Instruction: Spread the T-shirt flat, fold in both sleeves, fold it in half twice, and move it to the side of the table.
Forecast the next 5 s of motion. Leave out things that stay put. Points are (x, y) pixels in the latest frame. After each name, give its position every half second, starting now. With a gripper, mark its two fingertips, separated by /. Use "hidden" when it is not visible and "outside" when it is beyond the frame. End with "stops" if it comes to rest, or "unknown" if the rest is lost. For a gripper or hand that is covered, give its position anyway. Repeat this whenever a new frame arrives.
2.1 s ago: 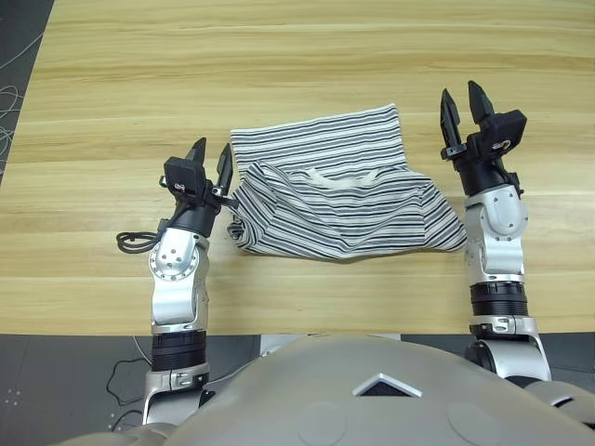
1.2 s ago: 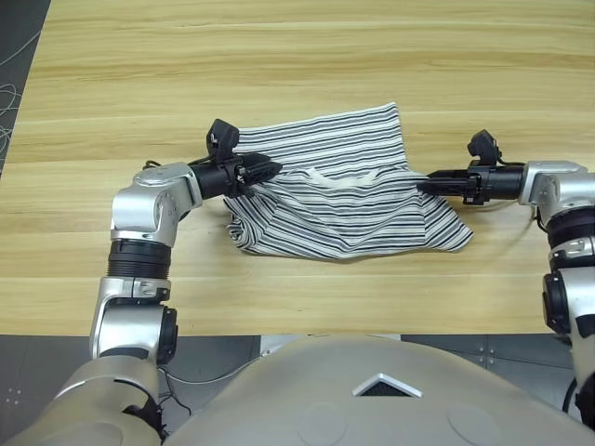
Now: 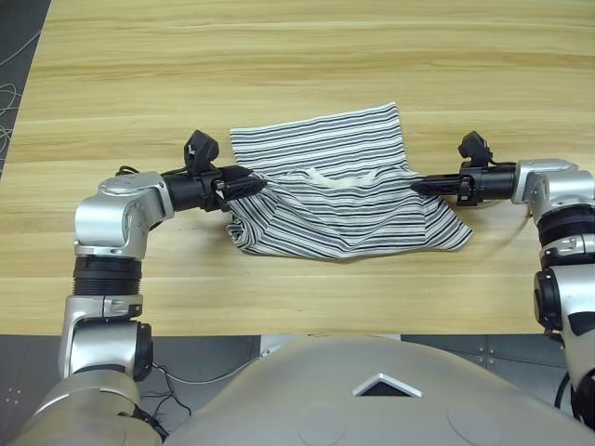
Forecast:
black and white striped T-shirt: (340, 188) (340, 188) (341, 172) (341, 157) (344, 143) (350, 145) (352, 190) (348, 199) stops
left gripper: (254, 171)/(267, 183) (261, 171)/(278, 186) (251, 156)/(263, 167) (241, 142)/(248, 147) (248, 127)/(251, 130) (278, 143)/(280, 148) (293, 264)/(295, 271) (283, 287)/(284, 293) (284, 283)/(285, 290) stops
right gripper: (410, 187)/(416, 181) (410, 187)/(416, 181) (419, 162)/(424, 157) (428, 137)/(432, 133) (429, 121)/(432, 117) (422, 144)/(425, 140) (434, 243)/(434, 235) (431, 250)/(432, 240) (431, 247)/(432, 228) (444, 243)/(440, 225) (447, 235)/(446, 228)

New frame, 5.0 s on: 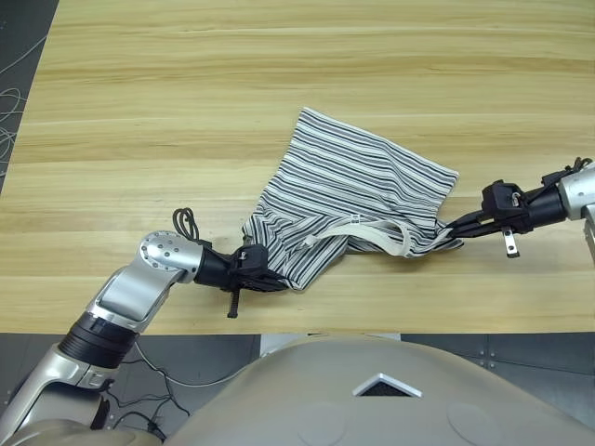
black and white striped T-shirt: (349, 198) (355, 219) (356, 231) (356, 231) (355, 231) (355, 230) (355, 227) (356, 223) (356, 223) (355, 213) (352, 188)
left gripper: (287, 281)/(288, 287) (270, 302)/(270, 308) (261, 298)/(259, 310) (268, 284)/(265, 304) (277, 285)/(274, 305) (286, 286)/(284, 305) (292, 287)/(290, 307) (294, 271)/(295, 291) (305, 216)/(310, 235) (314, 166)/(324, 181) (307, 144)/(318, 159)
right gripper: (447, 235)/(446, 228) (449, 302)/(449, 294) (447, 318)/(442, 307) (442, 294)/(435, 277) (439, 243)/(435, 230) (436, 193)/(434, 184) (426, 143)/(428, 136) (427, 94)/(436, 81) (425, 117)/(438, 97) (393, 178)/(399, 162) (388, 135)/(396, 118)

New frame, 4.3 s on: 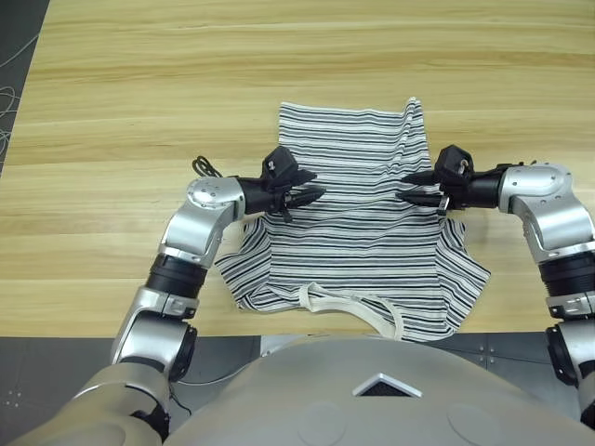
black and white striped T-shirt: (356, 223) (353, 198) (350, 173) (349, 163) (348, 165) (347, 171) stops
left gripper: (317, 175)/(326, 190) (310, 153)/(320, 168) (302, 131)/(314, 145) (300, 123)/(313, 136) (301, 123)/(313, 136) (296, 125)/(309, 138) (271, 136)/(288, 144) (233, 167)/(246, 174) (206, 206)/(211, 216) (229, 215)/(233, 220) (231, 211)/(235, 216)
right gripper: (395, 195)/(401, 179) (390, 153)/(398, 135) (384, 110)/(394, 91) (319, 196)/(323, 177) (298, 240)/(301, 223) (316, 242)/(319, 226) (379, 164)/(387, 151) (453, 92)/(471, 83) (502, 55)/(529, 50) (484, 63)/(514, 56) (478, 66)/(508, 58)

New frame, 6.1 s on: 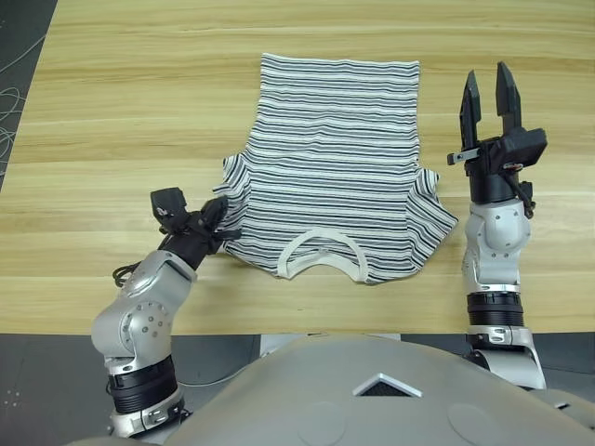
left gripper: (224, 196)/(228, 201) (266, 206)/(270, 211) (267, 216)/(271, 220) (274, 214)/(280, 217) (281, 211)/(290, 214) (282, 208)/(293, 210) (275, 204)/(285, 206) (270, 202)/(280, 203) stops
right gripper: (472, 70)/(501, 61) (466, 72)/(495, 63) (459, 73)/(488, 64) (466, 132)/(484, 122) (473, 190)/(480, 181) (467, 223)/(468, 214) (442, 218)/(444, 211) (430, 213)/(432, 207) (435, 209)/(438, 203) (440, 204)/(443, 199) (416, 210)/(419, 205)

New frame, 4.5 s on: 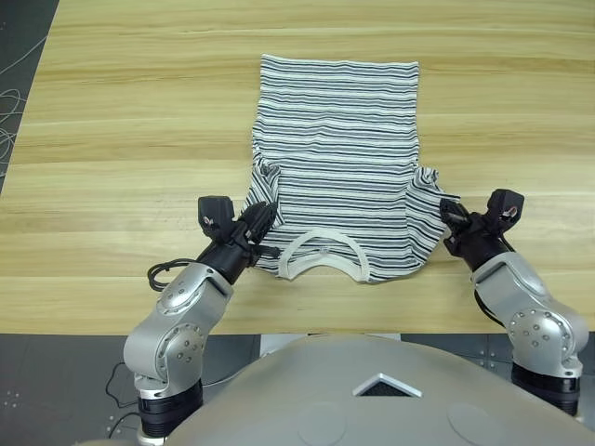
black and white striped T-shirt: (337, 170) (334, 170) (332, 169) (331, 169) (331, 169) (331, 169) (331, 169) (331, 169) (331, 172) (330, 180) (331, 188)
left gripper: (266, 202)/(276, 203) (268, 202)/(279, 204) (271, 202)/(282, 205) (271, 202)/(283, 203) (257, 174)/(269, 177) (219, 157)/(229, 167) (210, 199)/(209, 213) (237, 210)/(233, 224) (257, 224)/(251, 236) (265, 243)/(260, 250) (271, 252)/(266, 256)
right gripper: (440, 204)/(443, 199) (416, 210)/(419, 205) (393, 216)/(396, 212) (378, 216)/(383, 212) (395, 172)/(409, 165) (453, 155)/(463, 156) (443, 224)/(443, 242) (406, 225)/(410, 244) (385, 233)/(391, 249) (386, 251)/(391, 259) (390, 268)/(394, 270)

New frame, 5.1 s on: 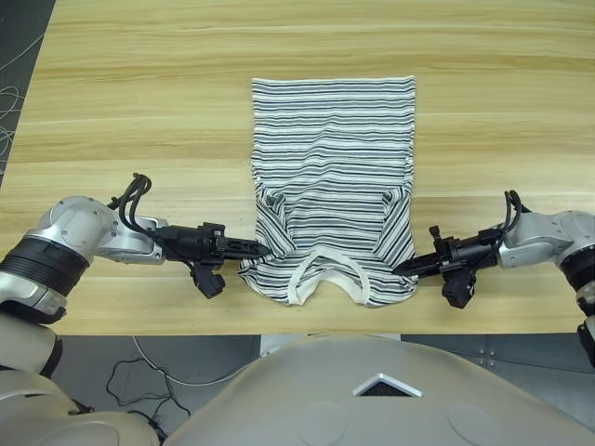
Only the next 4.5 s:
black and white striped T-shirt: (332, 190) (333, 146) (333, 126) (333, 125) (333, 124) (333, 123) (334, 131) (335, 139) (334, 142) (334, 144)
left gripper: (271, 251)/(267, 255) (275, 167)/(271, 173) (258, 86)/(260, 93) (271, 89)/(273, 96) (258, 81)/(262, 88) (254, 82)/(270, 93) (252, 86)/(266, 96) (250, 90)/(262, 100) (265, 119)/(279, 131) (285, 153)/(301, 169)
right gripper: (391, 271)/(396, 273) (385, 148)/(391, 156) (402, 96)/(402, 103) (396, 98)/(396, 105) (401, 92)/(403, 97) (405, 71)/(418, 61) (370, 121)/(379, 105) (334, 172)/(341, 149) (342, 149)/(352, 126) (361, 107)/(376, 86)

